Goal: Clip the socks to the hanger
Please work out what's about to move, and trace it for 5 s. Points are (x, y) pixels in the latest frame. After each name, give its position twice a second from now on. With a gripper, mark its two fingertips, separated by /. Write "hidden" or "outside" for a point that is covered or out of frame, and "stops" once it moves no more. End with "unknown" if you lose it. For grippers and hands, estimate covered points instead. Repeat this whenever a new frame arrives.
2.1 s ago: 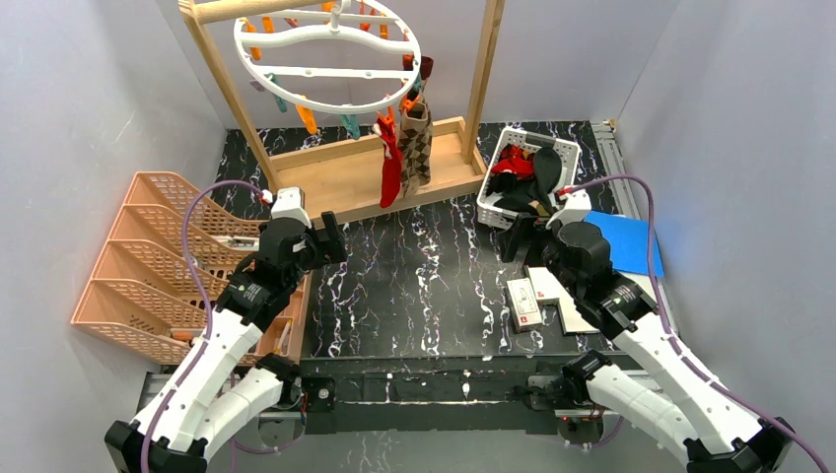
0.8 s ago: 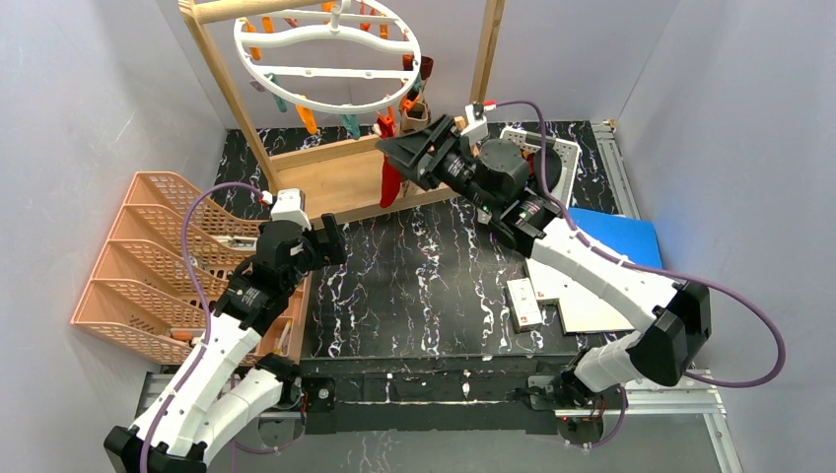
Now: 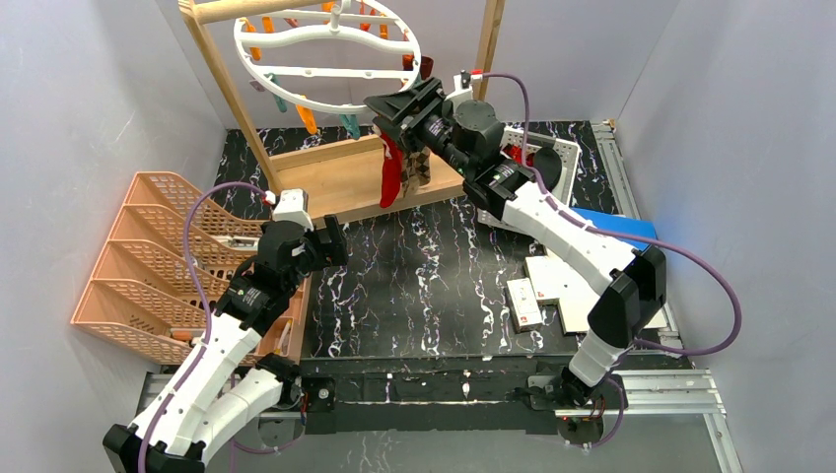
red sock: (389, 165) (403, 155) (416, 147) (420, 146) (417, 147) (415, 149) (409, 152) (416, 137) (422, 132) (421, 127) (417, 122)
brown argyle sock: (414, 146) (418, 135) (417, 119) (413, 111) (417, 116) (417, 118) (414, 125) (414, 108) (393, 120) (385, 120) (383, 113)
tan sock with maroon cuff: (415, 105) (410, 97) (400, 92) (395, 92) (397, 92) (397, 93) (398, 93) (398, 74) (367, 87) (354, 92) (350, 93)
robot's right gripper: (367, 99)/(375, 117) (382, 94)/(386, 104) (405, 82)/(408, 91) (420, 66)/(422, 76) (423, 64)/(429, 85) (416, 87)/(420, 111) (359, 98)/(367, 123) (353, 88)/(360, 107) (391, 74)/(396, 91) (419, 60)/(421, 72) (430, 47)/(433, 62)

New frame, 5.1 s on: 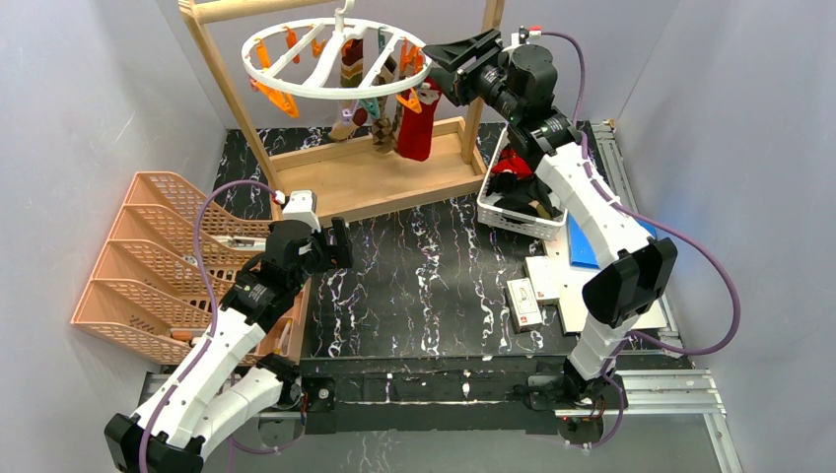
white round clip hanger: (336, 61) (338, 63) (336, 61) (335, 60) (334, 58) (335, 55) (340, 59) (348, 62) stops
red sock: (417, 122) (428, 124) (424, 125) (421, 131) (419, 132) (419, 129) (422, 114) (425, 101) (425, 97) (421, 102) (421, 104)
brown argyle sock: (383, 112) (395, 116) (397, 113) (400, 117) (402, 114) (403, 113) (394, 102) (387, 96) (386, 98) (385, 100) (381, 106)
tan sock with maroon cuff: (349, 93) (365, 98) (367, 91) (370, 93) (378, 92) (378, 88) (365, 85) (354, 92) (352, 97) (352, 96) (349, 102)
robot's right gripper: (426, 48)/(429, 69) (435, 57)/(440, 84) (464, 61)/(469, 88) (387, 106)/(394, 131) (351, 89)/(358, 113) (351, 78)/(357, 95) (392, 65)/(396, 82) (425, 51)/(426, 62) (430, 48)/(433, 67) (427, 44)/(432, 72) (426, 44)/(431, 74)

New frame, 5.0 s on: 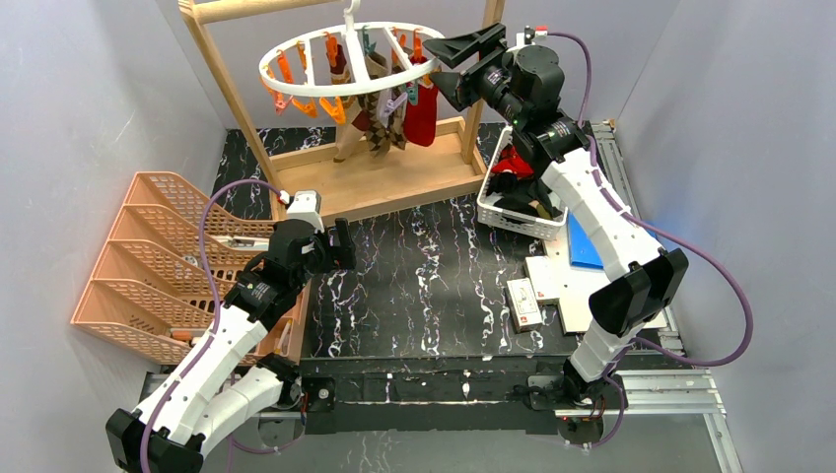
black sock: hidden hidden hidden (547, 171) (547, 171) (547, 171) (547, 172) (546, 172) (547, 169) (548, 160) (489, 251)
robot's right gripper: (426, 43)/(431, 73) (432, 45)/(436, 76) (434, 42)/(437, 73) (438, 41)/(440, 72) (449, 54)/(452, 84) (499, 88)/(518, 107) (549, 181)/(569, 192) (541, 182)/(559, 190) (546, 189)/(547, 189) (573, 139)/(573, 139) (508, 177)/(508, 177)

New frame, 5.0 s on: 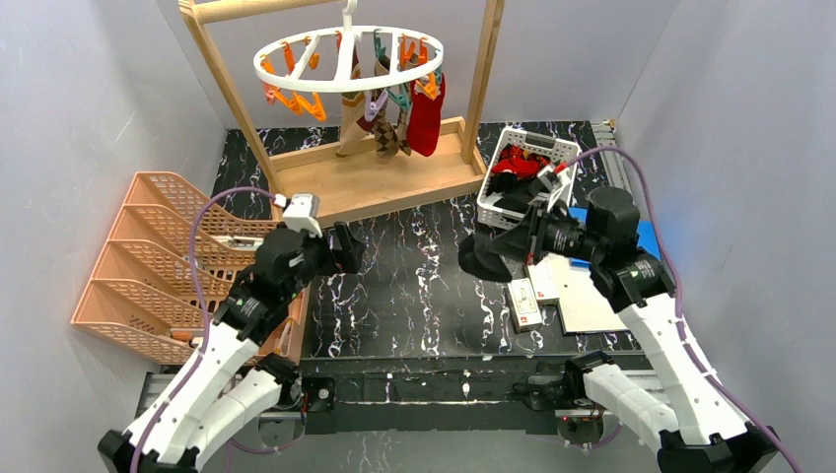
black sock: (483, 259) (457, 283) (437, 285) (426, 276) (422, 264) (417, 263) (415, 266) (402, 270) (387, 273) (380, 268) (370, 259)
robot's left gripper: (326, 242)/(364, 243) (339, 257)/(369, 265) (362, 263)/(383, 277) (390, 260)/(404, 283) (401, 261)/(411, 282) (396, 259)/(408, 278) (405, 266)/(408, 272) (403, 269)/(403, 270) (390, 269)/(390, 268) (380, 245)/(380, 244) (368, 244)/(368, 242)
robot's right gripper: (485, 244)/(485, 244) (454, 271)/(454, 271) (427, 269)/(427, 269) (430, 252)/(430, 252) (422, 247)/(422, 247) (421, 244)/(421, 244) (416, 245)/(416, 245) (421, 232)/(425, 246) (445, 241)/(465, 224) (397, 294)/(408, 260) (380, 272)/(391, 243)

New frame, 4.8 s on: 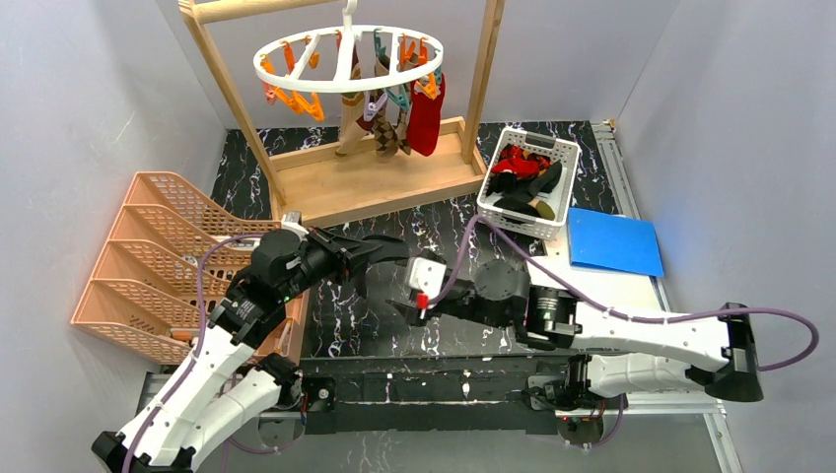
black sock: (375, 257) (364, 260) (360, 260) (366, 276) (399, 238) (409, 257) (410, 257) (407, 264) (401, 265) (396, 271) (394, 274)
robot's left gripper: (378, 244)/(379, 243) (367, 245)/(367, 243) (364, 245)/(364, 244) (341, 246)/(351, 218) (326, 223)/(358, 233) (364, 225)/(390, 257) (392, 229)/(402, 251) (405, 234)/(408, 242) (406, 240)/(407, 242) (398, 249)/(399, 251) (398, 250)/(398, 252)
robot's right gripper: (385, 296)/(394, 262) (377, 272)/(385, 245) (372, 254)/(372, 253) (389, 258)/(389, 258) (407, 222)/(407, 222) (418, 235)/(418, 235) (420, 241)/(420, 241) (418, 244)/(418, 244) (416, 248)/(421, 240) (418, 236)/(431, 217) (405, 244)/(417, 224)

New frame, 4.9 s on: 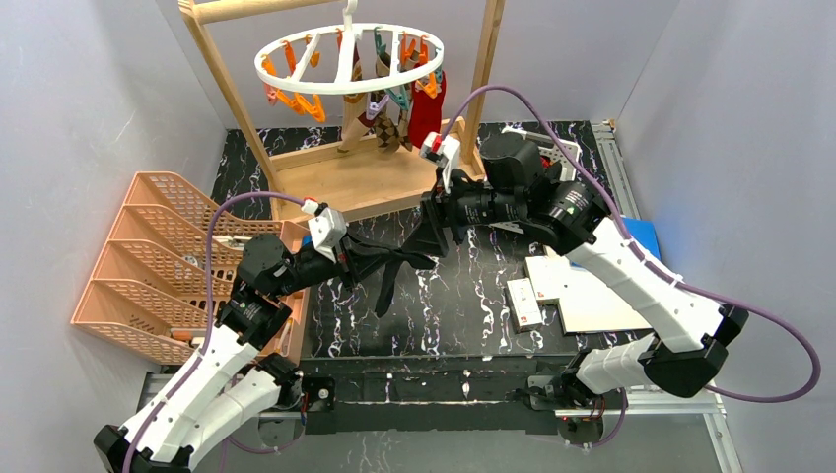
black sock: (395, 274) (393, 273) (391, 268) (395, 271) (417, 261) (415, 258) (406, 264) (402, 265) stops
robot's left gripper: (398, 250)/(399, 251) (398, 249)/(399, 251) (397, 247)/(398, 248) (397, 246)/(398, 248) (394, 227)/(406, 252) (398, 230)/(408, 250) (391, 237)/(401, 262) (400, 241)/(403, 248) stops
robot's right gripper: (401, 246)/(412, 226) (401, 244)/(412, 228) (407, 250)/(417, 236) (415, 239)/(415, 239) (420, 231)/(420, 231) (417, 232)/(417, 232) (415, 229)/(415, 229) (412, 231)/(412, 231) (410, 232)/(410, 232) (411, 229)/(411, 229) (404, 230)/(421, 219)

